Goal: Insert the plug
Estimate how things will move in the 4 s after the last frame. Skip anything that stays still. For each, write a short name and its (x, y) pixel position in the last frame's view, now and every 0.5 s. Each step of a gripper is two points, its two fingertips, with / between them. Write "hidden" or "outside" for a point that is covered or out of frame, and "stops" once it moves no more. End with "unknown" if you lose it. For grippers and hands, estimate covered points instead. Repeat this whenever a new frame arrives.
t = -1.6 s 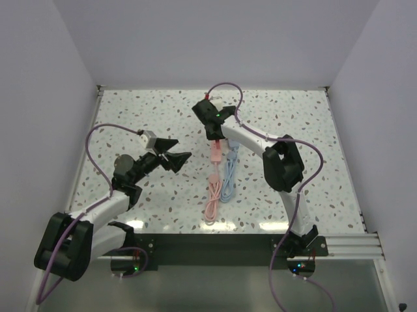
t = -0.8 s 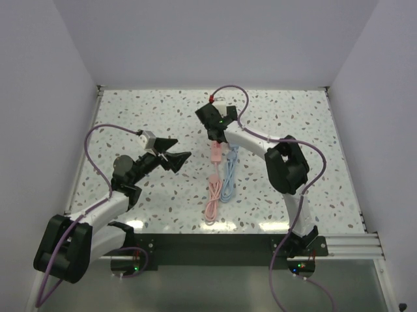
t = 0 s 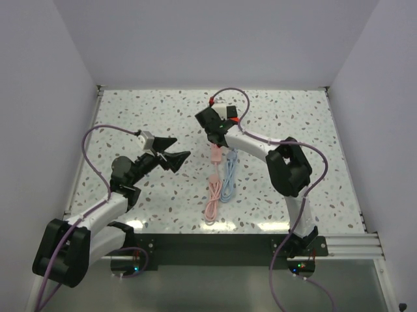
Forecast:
robot's left gripper: (176, 139)/(189, 151) (176, 139)/(189, 151) (176, 139)/(189, 151) (176, 139)/(189, 151) (176, 139)/(189, 151) (175, 140)/(188, 152) (172, 140)/(187, 151) (170, 137)/(185, 146) (142, 127)/(163, 127)
robot's right gripper: (217, 136)/(221, 136) (217, 136)/(220, 136) (216, 137)/(220, 137) (216, 137)/(219, 137) (216, 140)/(220, 140) (216, 140)/(220, 140) (214, 145)/(222, 144) (211, 146)/(231, 141) (256, 129)/(279, 129)

